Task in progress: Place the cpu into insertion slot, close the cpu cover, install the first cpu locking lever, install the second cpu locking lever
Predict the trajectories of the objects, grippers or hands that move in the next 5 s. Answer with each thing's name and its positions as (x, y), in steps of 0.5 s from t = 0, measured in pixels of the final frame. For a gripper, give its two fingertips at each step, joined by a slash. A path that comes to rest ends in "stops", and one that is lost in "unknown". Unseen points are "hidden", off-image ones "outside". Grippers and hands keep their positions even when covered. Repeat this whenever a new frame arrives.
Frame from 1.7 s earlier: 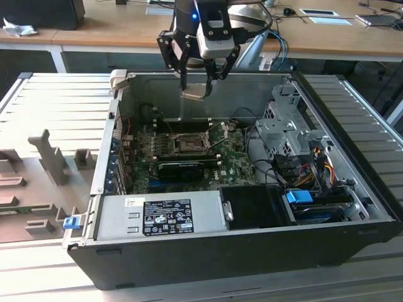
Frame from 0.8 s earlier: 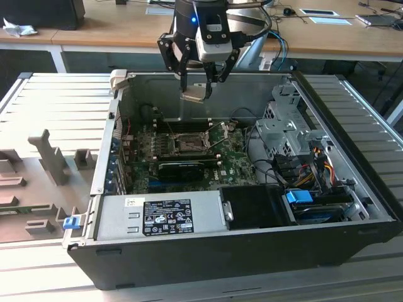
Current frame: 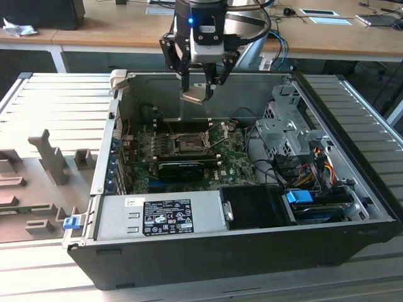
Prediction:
silver square CPU chip: (196, 95) (196, 96) (197, 97) (197, 98) (197, 99) (197, 99) (197, 100) (198, 102) stops
gripper: (208, 104)/(187, 97) (208, 105)/(189, 97) (208, 107)/(190, 98) (208, 109)/(191, 100) (208, 110)/(191, 100) (208, 111)/(192, 100) (207, 112)/(193, 101) (207, 114)/(194, 102) (207, 115)/(195, 103) stops

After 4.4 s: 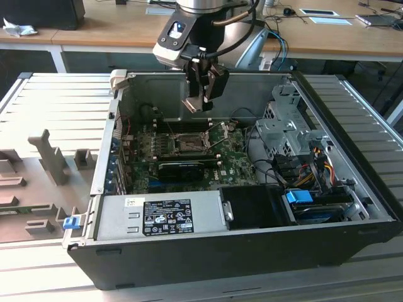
gripper: (206, 116)/(195, 104) (206, 117)/(196, 104) (205, 118)/(197, 105) (205, 119)/(198, 105) (204, 120)/(199, 106) (204, 120)/(199, 106) (203, 120)/(199, 107) stops

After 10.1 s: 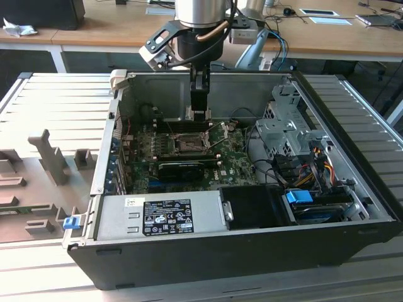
silver square CPU chip: (198, 114) (198, 114) (198, 115) (198, 116) (198, 117) (198, 120) (197, 124) (197, 126) (197, 128) stops
gripper: (201, 127)/(201, 113) (201, 128)/(201, 114) (201, 128)/(201, 114) (201, 129)/(201, 115) (201, 131)/(201, 117) (201, 135)/(200, 121) (202, 138)/(198, 124) (202, 140)/(198, 126) (202, 142)/(198, 128) stops

